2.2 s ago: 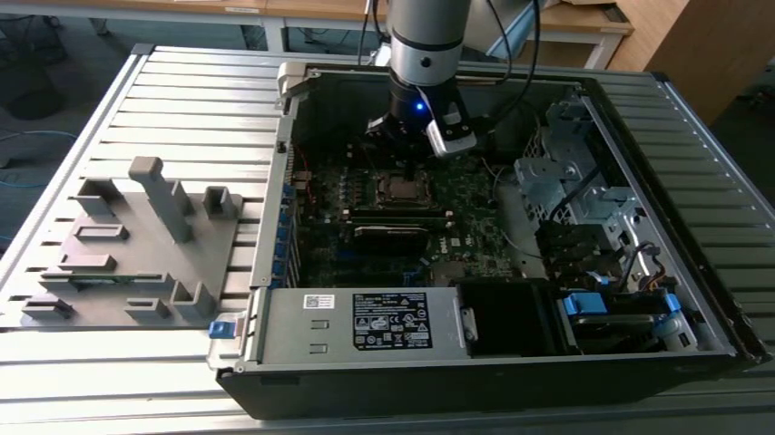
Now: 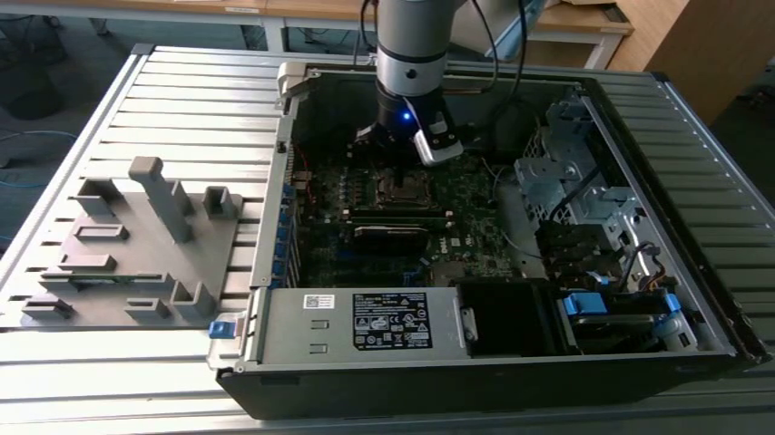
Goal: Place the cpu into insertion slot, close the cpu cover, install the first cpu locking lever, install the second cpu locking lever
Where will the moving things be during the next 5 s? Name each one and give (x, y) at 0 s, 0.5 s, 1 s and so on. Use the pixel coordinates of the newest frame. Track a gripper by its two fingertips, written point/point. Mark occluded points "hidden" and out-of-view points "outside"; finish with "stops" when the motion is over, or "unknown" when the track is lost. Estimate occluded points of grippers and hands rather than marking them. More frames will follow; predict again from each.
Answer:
gripper: (401, 184)/(401, 184) (397, 184)/(397, 184) (393, 185)/(393, 185) (389, 186)/(389, 186) (387, 186)/(387, 186) (385, 188)/(385, 188) (385, 188)/(385, 188) (385, 188)/(385, 188) (385, 186)/(385, 186) stops

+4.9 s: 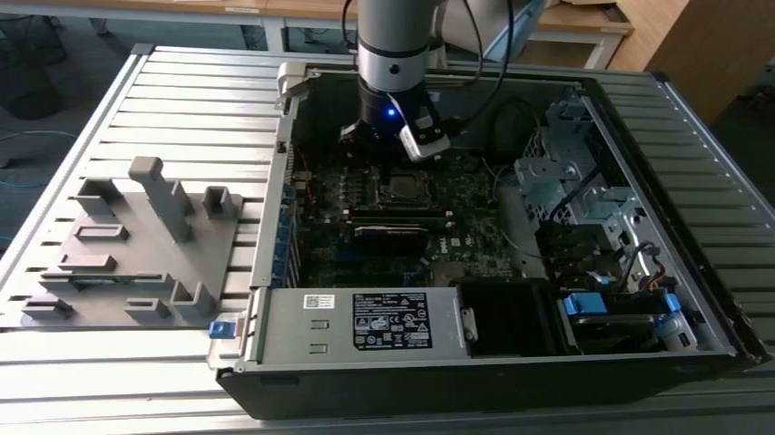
gripper: (387, 182)/(386, 182) (393, 182)/(393, 182) (402, 182)/(402, 182) (406, 182)/(406, 182) stops

